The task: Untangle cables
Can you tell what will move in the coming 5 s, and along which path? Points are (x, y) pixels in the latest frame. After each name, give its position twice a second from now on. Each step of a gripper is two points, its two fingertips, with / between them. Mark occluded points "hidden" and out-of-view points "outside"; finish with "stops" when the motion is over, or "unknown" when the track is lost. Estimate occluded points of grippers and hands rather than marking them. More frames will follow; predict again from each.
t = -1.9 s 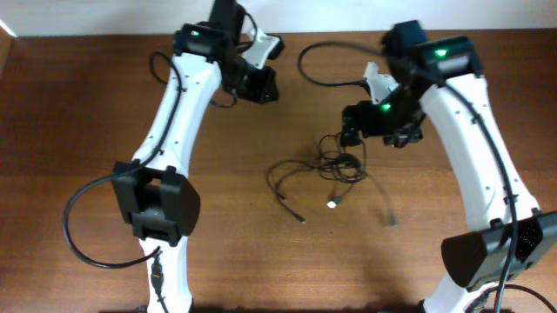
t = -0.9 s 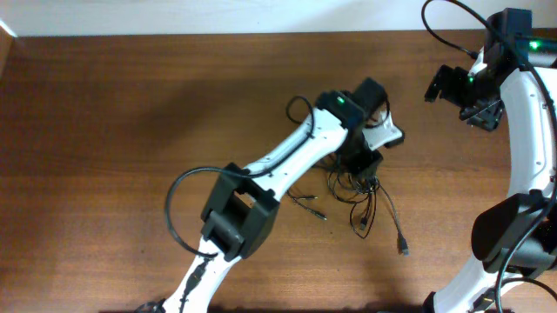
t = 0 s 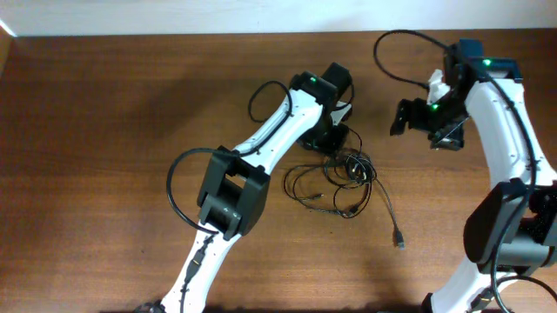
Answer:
tangled black cable bundle: (344, 181) (339, 171) (334, 161) (327, 149) (323, 146) (320, 140) (319, 131) (318, 122) (302, 123) (286, 124) (327, 161)
robot's left gripper: (326, 153)/(336, 157) (348, 171)/(362, 174) (331, 150)/(331, 150) (329, 140)/(329, 140) (329, 141)/(329, 141) (282, 133)/(282, 133) (322, 102)/(322, 102) (326, 104)/(326, 104) (320, 104)/(320, 104) (265, 110)/(265, 110) (289, 127)/(311, 143)
robot's right gripper: (393, 132)/(430, 145) (388, 133)/(425, 144) (358, 133)/(387, 135) (339, 131)/(346, 130) (342, 134)/(344, 134) (404, 106)/(406, 107) (359, 104)/(376, 105) (321, 100)/(333, 95) (355, 109)/(355, 109) (429, 118)/(439, 121) (394, 113)/(425, 120)

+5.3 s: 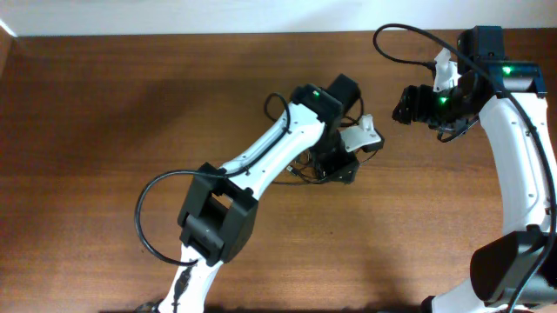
tangled black cable bundle: (326, 163) (326, 163) (332, 117) (332, 112) (374, 143) (374, 143) (388, 148) (387, 146) (327, 90) (281, 57) (343, 88)
robot's left gripper: (343, 173)/(349, 182) (333, 166)/(342, 174) (341, 117)/(342, 117) (348, 103)/(349, 103) (338, 116)/(345, 119) (356, 135)/(372, 138) (386, 139)/(393, 141) (386, 144)/(386, 144) (315, 88)/(315, 88) (285, 66)/(285, 66) (328, 76)/(328, 76)
robot's right gripper: (395, 115)/(427, 123) (394, 116)/(428, 125) (360, 100)/(381, 107) (362, 103)/(362, 103) (393, 116)/(393, 116) (393, 117)/(393, 117) (393, 117)/(393, 118) (396, 121)/(396, 121) (453, 128)/(453, 128) (439, 116)/(453, 127) (344, 79)/(361, 87)

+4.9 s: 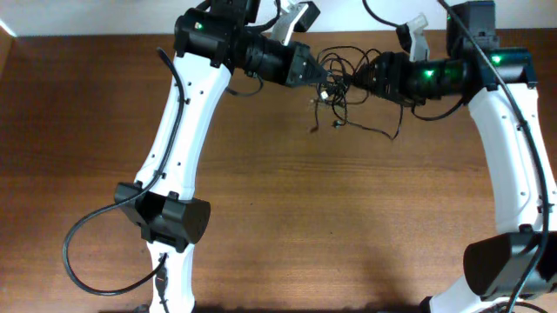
tangled black cable bundle: (345, 88) (338, 89) (326, 86) (326, 107) (321, 128) (310, 136) (325, 135) (358, 126) (391, 117) (368, 131) (345, 145)
robot's left gripper: (324, 76)/(324, 76) (338, 80)/(338, 80) (296, 80)/(296, 80) (304, 82)/(304, 82) (321, 85)/(321, 85) (321, 85)/(321, 85) (296, 88)/(307, 91) (364, 121)/(372, 124) (339, 130)/(339, 130) (269, 131)/(269, 131) (282, 113)/(293, 124)
robot's right gripper: (352, 80)/(370, 88) (342, 78)/(344, 79) (399, 79)/(400, 79) (394, 77)/(407, 89) (346, 112)/(361, 118) (325, 105)/(346, 117) (334, 114)/(334, 114) (361, 99)/(361, 99) (420, 78)/(420, 78) (408, 154)/(417, 157) (390, 124)/(421, 132)

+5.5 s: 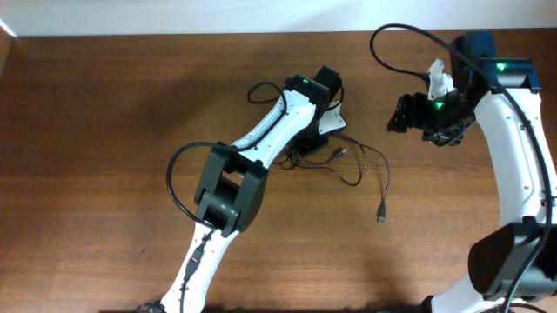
tangled black cable bundle: (322, 158) (320, 157) (316, 154) (312, 139) (316, 116) (326, 120) (324, 125) (322, 129) (314, 112) (320, 102) (299, 67)
robot's left gripper: (301, 141)/(310, 154) (309, 145)/(314, 153) (306, 142)/(315, 154) (303, 143)/(305, 145) (323, 106)/(323, 106) (338, 102)/(338, 102) (338, 95)/(338, 95) (323, 114)/(323, 114) (309, 97)/(309, 97) (327, 71)/(327, 71) (300, 24)/(300, 24)
robot's right gripper: (390, 127)/(421, 136) (389, 126)/(422, 136) (389, 126)/(422, 136) (389, 128)/(422, 138) (335, 103)/(354, 108) (325, 104)/(336, 107) (331, 104)/(331, 104) (401, 95)/(401, 95) (402, 104)/(422, 114) (348, 93)/(365, 97) (349, 94)/(350, 95)

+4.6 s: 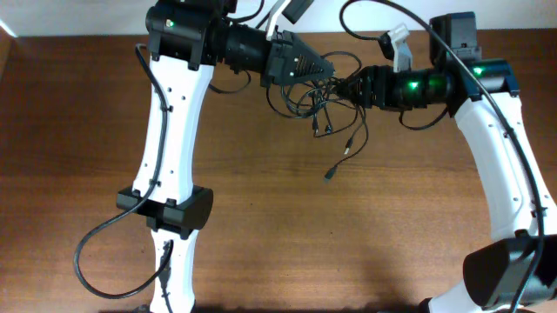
tangled black cable bundle: (322, 100) (293, 59) (285, 86) (276, 113) (279, 115) (289, 101) (318, 109) (313, 108) (318, 107) (355, 89) (371, 85)
robot's left gripper: (331, 69)/(331, 69) (285, 8)/(285, 8) (202, 46)/(202, 46) (249, 93)/(249, 93) (285, 71)/(285, 71) (293, 61)/(293, 61) (220, 70)/(228, 67) (315, 91)/(319, 92) (316, 106)/(329, 112) (337, 126)/(343, 130) (356, 84)/(366, 92)
robot's right gripper: (340, 91)/(358, 94) (345, 94)/(346, 95) (344, 126)/(344, 126) (377, 110)/(406, 116) (297, 112)/(321, 115) (288, 94)/(303, 98) (338, 108)/(339, 108) (319, 103)/(320, 103) (320, 100)/(320, 100) (378, 66)/(378, 66) (375, 73)/(375, 73)

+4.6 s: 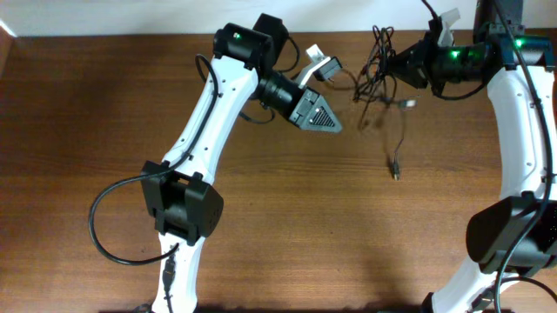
tangled black cable bundle: (378, 77) (369, 87) (352, 81) (335, 72) (328, 72) (316, 73) (292, 88) (266, 110) (265, 109) (265, 107) (268, 93)
robot's left gripper: (337, 127)/(340, 128) (357, 73)/(369, 79) (311, 85)/(311, 85) (319, 59)/(319, 59) (319, 46)/(319, 46) (320, 42)/(320, 42) (298, 55)/(298, 55) (261, 78)/(261, 78) (269, 66)/(269, 66) (253, 68)/(253, 68) (257, 62)/(257, 62)
robot's right gripper: (384, 66)/(384, 66) (375, 74)/(375, 75) (410, 101)/(410, 101) (375, 100)/(385, 104) (347, 71)/(353, 72) (310, 60)/(317, 62) (372, 77)/(382, 87) (336, 90)/(347, 95) (264, 88)/(278, 90) (254, 81)/(267, 86) (246, 91)/(257, 97)

